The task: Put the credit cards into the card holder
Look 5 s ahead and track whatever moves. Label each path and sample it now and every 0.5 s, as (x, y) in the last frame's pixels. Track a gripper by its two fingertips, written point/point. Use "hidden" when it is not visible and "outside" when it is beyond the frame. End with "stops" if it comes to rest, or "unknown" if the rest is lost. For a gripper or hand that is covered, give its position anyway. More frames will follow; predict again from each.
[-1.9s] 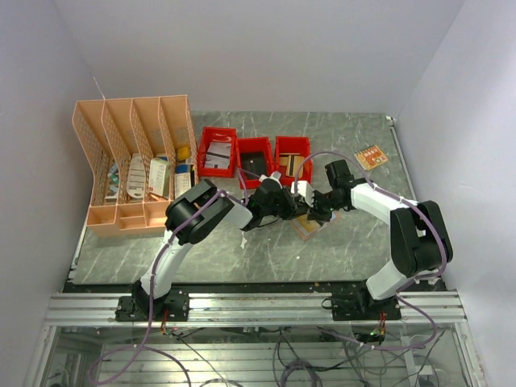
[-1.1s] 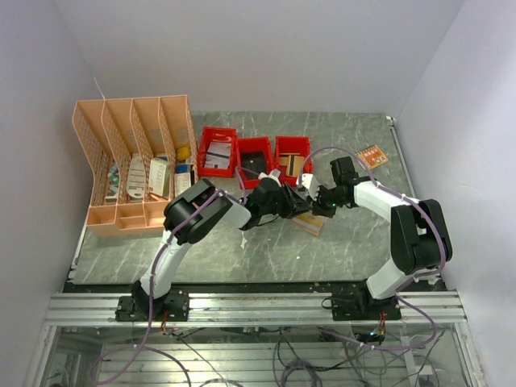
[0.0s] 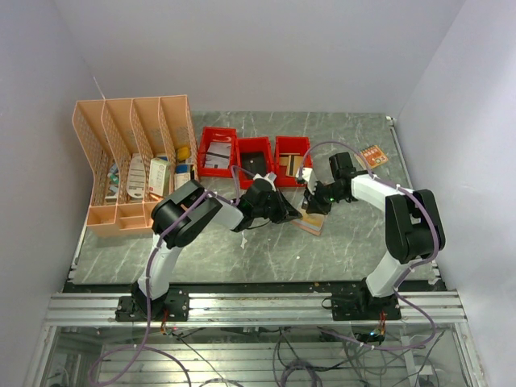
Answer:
tan card holder with blue sleeves: (313, 213) (313, 213) (313, 213) (311, 213) (312, 213) (313, 213) (309, 216) (300, 220) (294, 222) stops
robot's left gripper: (301, 217)/(301, 217) (300, 217)/(300, 217) (300, 215)/(300, 215) (292, 213)/(292, 213) (293, 211)/(293, 211) (292, 224)/(292, 224) (287, 231)/(287, 231) (273, 220)/(273, 220) (266, 201)/(269, 201) (291, 214)/(291, 214) (291, 218)/(292, 218)
robot's right gripper: (307, 212)/(307, 211) (309, 206)/(310, 205) (318, 200)/(321, 196) (321, 205)/(326, 201) (325, 204)/(330, 200) (333, 193)/(334, 192) (325, 205)/(326, 204) (320, 217)/(321, 215) (310, 213)/(312, 210) (310, 214)/(312, 212) (311, 216)/(314, 215)

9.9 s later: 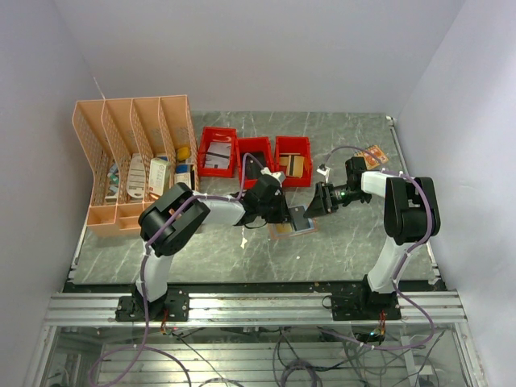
robot's left gripper: (292, 220)/(292, 220) (291, 220)/(291, 220) (291, 220)/(291, 220) (288, 218)/(290, 218) (282, 213)/(285, 212) (285, 212)/(288, 211) (283, 214)/(286, 213) (280, 217)/(283, 216) (279, 217)/(282, 216) (274, 216)/(277, 215) (260, 213)/(264, 213)
robot's right gripper: (304, 216)/(308, 215) (304, 215)/(308, 215) (301, 216)/(304, 216) (300, 217)/(301, 217) (298, 218)/(300, 218) (296, 219)/(297, 220) (293, 220)/(293, 220) (291, 223)/(291, 223) (291, 223)/(291, 223) (292, 221)/(292, 219) (294, 216)/(295, 213)

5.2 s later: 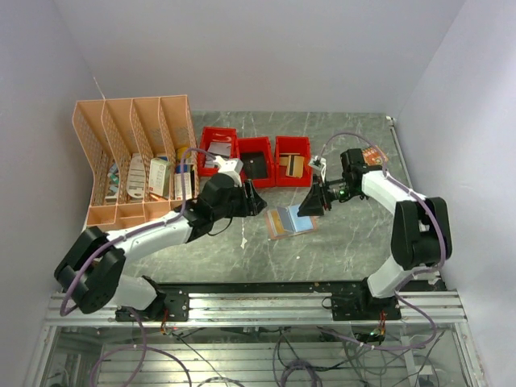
robot's left gripper: (252, 203)/(265, 202) (243, 203)/(256, 202) (242, 201)/(256, 200) (246, 185)/(260, 185) (247, 191)/(260, 190) (245, 194)/(257, 193) (245, 197)/(257, 196) stops
robot's right gripper: (298, 214)/(299, 209) (286, 216)/(287, 215) (280, 207)/(282, 205) (291, 150)/(297, 146) (282, 158)/(294, 152) (287, 159)/(300, 154) (286, 163)/(299, 159) (288, 168)/(297, 165) (292, 168)/(299, 165) (295, 160)/(301, 157) (288, 169)/(298, 165)

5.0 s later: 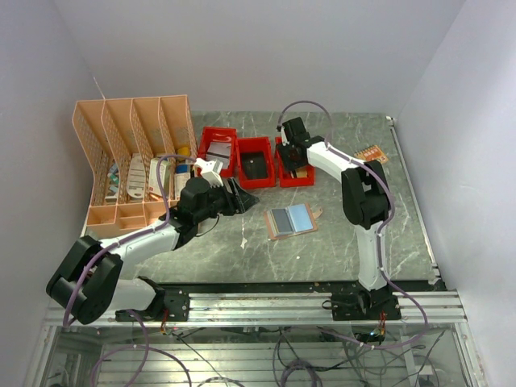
gold credit card: (298, 167) (299, 167) (303, 165) (305, 165) (304, 164) (304, 164) (307, 163) (308, 161) (307, 160) (310, 158) (319, 146)
red bin with gold cards: (295, 161) (296, 161) (300, 160) (301, 159) (301, 159) (301, 159) (305, 158) stops
robot's right gripper: (288, 168)/(298, 165) (293, 168)/(301, 165) (298, 166)/(304, 163) (303, 159)/(308, 157) (301, 163)/(307, 160) (299, 168)/(307, 165) (305, 165)/(309, 163) (310, 159)/(314, 157) (316, 159)/(318, 157) (317, 157)/(318, 157) (320, 142)/(321, 142)

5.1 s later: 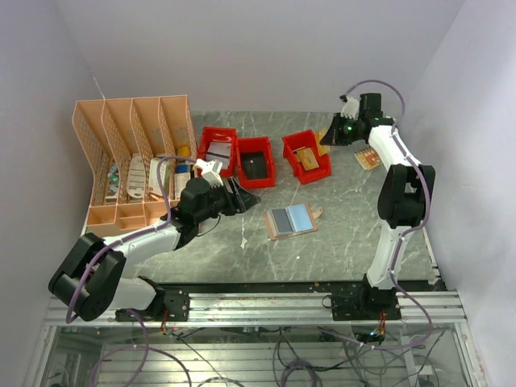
gold credit card: (322, 142) (317, 148) (311, 153) (303, 159) (296, 163) (296, 164) (296, 170) (293, 184) (293, 192) (302, 199) (303, 213)
robot's left gripper: (248, 200)/(258, 198) (255, 185)/(264, 183) (257, 181)/(265, 178) (263, 178)/(269, 175) (279, 180)/(284, 181) (293, 179)/(296, 179) (298, 181)/(298, 181) (288, 199)/(288, 199) (288, 203)/(288, 203) (266, 208)/(269, 209) (282, 222)/(282, 222)
robot's right gripper: (321, 143)/(321, 143) (313, 151)/(313, 152) (313, 147)/(313, 148) (297, 161)/(297, 161) (293, 164)/(293, 164) (293, 165)/(293, 166) (295, 168)/(294, 167) (297, 179)/(295, 168) (294, 182)/(293, 181) (305, 185)/(305, 184) (304, 208)/(304, 208)

